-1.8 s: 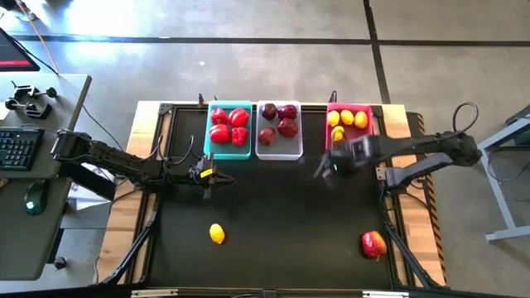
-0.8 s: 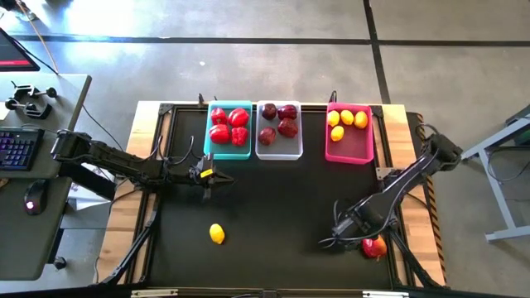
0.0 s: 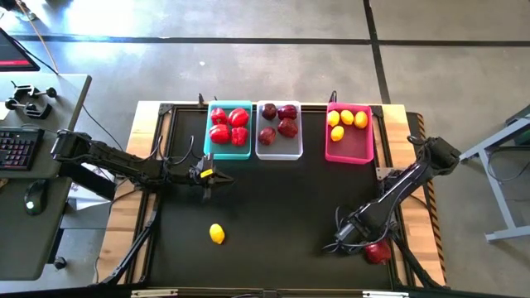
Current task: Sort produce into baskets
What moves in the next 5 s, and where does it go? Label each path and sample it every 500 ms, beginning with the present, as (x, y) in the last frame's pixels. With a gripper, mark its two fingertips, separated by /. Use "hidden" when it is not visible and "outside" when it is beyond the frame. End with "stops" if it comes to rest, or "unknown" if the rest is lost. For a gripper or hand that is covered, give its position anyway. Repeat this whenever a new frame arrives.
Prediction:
red apple: (377, 250) (378, 256) (357, 248) (310, 192) (288, 155) (288, 150) (287, 145) stops
robot's left gripper: (234, 182)/(234, 182) (234, 182)/(234, 182) (234, 181)/(234, 181) (235, 178)/(235, 178) (235, 178)/(235, 178) (235, 179)/(235, 179) (235, 190)/(235, 190) (217, 214)/(217, 216) (215, 230)/(208, 241) (221, 227)/(212, 238) (221, 226)/(216, 233)
robot's right gripper: (367, 250)/(385, 240) (368, 253)/(383, 244) (355, 251)/(365, 244) (304, 190)/(314, 183) (281, 134)/(291, 126) (279, 137)/(287, 128) (279, 139)/(292, 125) (284, 146)/(285, 145) (284, 162)/(284, 162) (284, 163)/(284, 163) (284, 166)/(284, 166)

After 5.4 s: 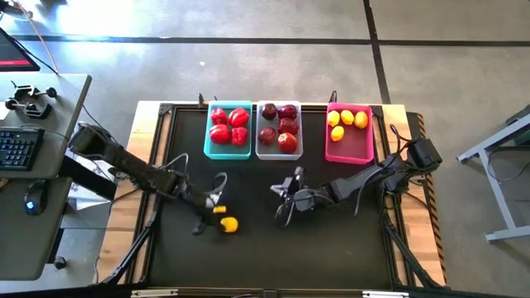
yellow lemon: (229, 224) (235, 216) (240, 208) (245, 199) (264, 184) (305, 155) (338, 134) hidden hidden hidden (354, 144)
robot's left gripper: (228, 222)/(225, 228) (242, 205)/(240, 210) (246, 202)/(243, 206) (247, 197)/(244, 204) (251, 182)/(248, 195) (247, 176)/(245, 188) (237, 169)/(236, 180) (234, 166)/(234, 170) (234, 167)/(234, 167) (226, 164)/(226, 164) (218, 164)/(218, 164)
robot's right gripper: (274, 185)/(274, 185) (255, 209)/(255, 196) (248, 207)/(249, 192) (247, 201)/(247, 196) (259, 187)/(260, 182) (301, 161)/(304, 157) (341, 146)/(345, 144) (352, 139)/(358, 137) (354, 137)/(366, 133) (347, 134)/(347, 133) (322, 144)/(322, 144)

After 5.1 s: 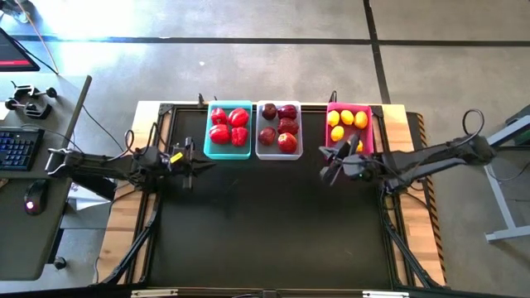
robot's left gripper: (217, 163)/(217, 163) (216, 165)/(216, 165) (209, 161)/(209, 161) (205, 161)/(205, 161) (208, 161)/(208, 161) (208, 152)/(208, 152) stops
robot's right gripper: (321, 147)/(321, 147) (308, 160)/(308, 160) (325, 160)/(325, 160) (336, 160)/(336, 160) (336, 155)/(336, 155) (336, 150)/(336, 150) stops

